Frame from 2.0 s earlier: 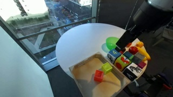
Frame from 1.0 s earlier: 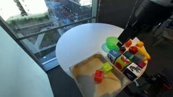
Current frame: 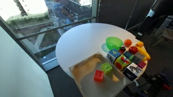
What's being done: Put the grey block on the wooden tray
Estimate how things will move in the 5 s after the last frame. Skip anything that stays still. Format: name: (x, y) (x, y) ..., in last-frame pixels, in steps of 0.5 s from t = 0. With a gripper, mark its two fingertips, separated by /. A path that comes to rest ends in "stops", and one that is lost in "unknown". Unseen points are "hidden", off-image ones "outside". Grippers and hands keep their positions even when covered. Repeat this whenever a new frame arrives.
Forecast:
grey block: (138, 58) (138, 58) (138, 58) (138, 58) (138, 58) (138, 58) (138, 58) (138, 58) (138, 57) (136, 56) (133, 55)
gripper: (147, 35)/(138, 40) (152, 40)/(143, 44) (152, 46)/(144, 52) (151, 48)/(144, 55) (151, 49)/(144, 55) (147, 50)/(140, 56) (144, 52)/(137, 58) (143, 54)/(137, 60) (141, 55)/(137, 59) (142, 53)/(138, 57) (136, 51)/(132, 55)

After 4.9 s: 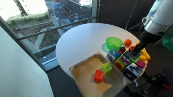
grey block: (135, 54) (127, 56) (117, 59) (107, 59) (100, 57) (96, 62) (94, 63) stops
gripper: (138, 52)/(134, 55) (129, 51)/(125, 55) (120, 55)/(115, 59) (110, 56)/(105, 59) (103, 55)/(98, 57) (106, 53)/(98, 57) (113, 53)/(104, 57) (124, 48)/(114, 54) (136, 44)/(126, 49) (149, 39)/(139, 45) (164, 36)/(152, 41)

